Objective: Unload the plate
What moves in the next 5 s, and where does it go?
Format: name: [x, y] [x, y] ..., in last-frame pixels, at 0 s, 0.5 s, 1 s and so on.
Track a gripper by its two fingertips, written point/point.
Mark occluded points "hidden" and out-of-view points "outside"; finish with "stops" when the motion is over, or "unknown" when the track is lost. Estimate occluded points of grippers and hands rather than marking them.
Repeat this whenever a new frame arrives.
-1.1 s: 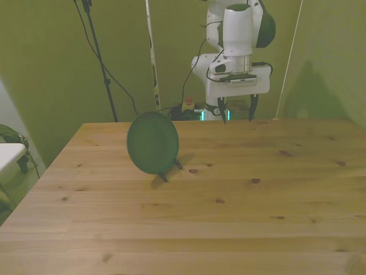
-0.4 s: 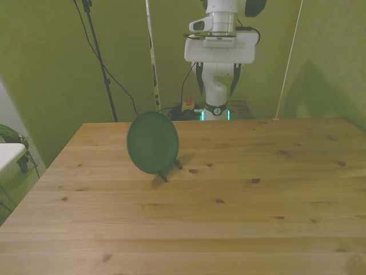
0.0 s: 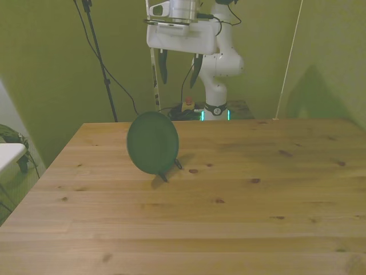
green plate: [153, 143] [153, 143] [153, 143] [153, 143] [153, 143] [153, 143] [153, 143] [157, 140] [164, 147] [170, 163] [177, 179]
black wire plate stand: [159, 162] [159, 162] [159, 162] [159, 162] [159, 162] [159, 162] [159, 162] [166, 158] hidden hidden hidden
gripper: [167, 81]/[191, 85] [152, 81]/[175, 87] [139, 91]/[161, 100] [139, 105]/[161, 115] [137, 107]/[159, 118] [136, 110]/[157, 121] [138, 113]/[150, 119] [140, 114]/[145, 117] [141, 111]/[141, 111] [132, 92]/[132, 92] [140, 133]/[140, 133]

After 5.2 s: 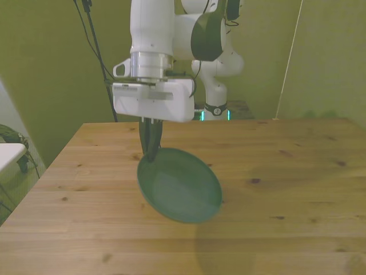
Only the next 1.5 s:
green plate: [180, 185] [184, 197] [189, 209] [193, 221]
gripper: [150, 155]/[150, 155] [169, 191]/[169, 191] [167, 197]/[167, 197] [162, 193]/[166, 194]

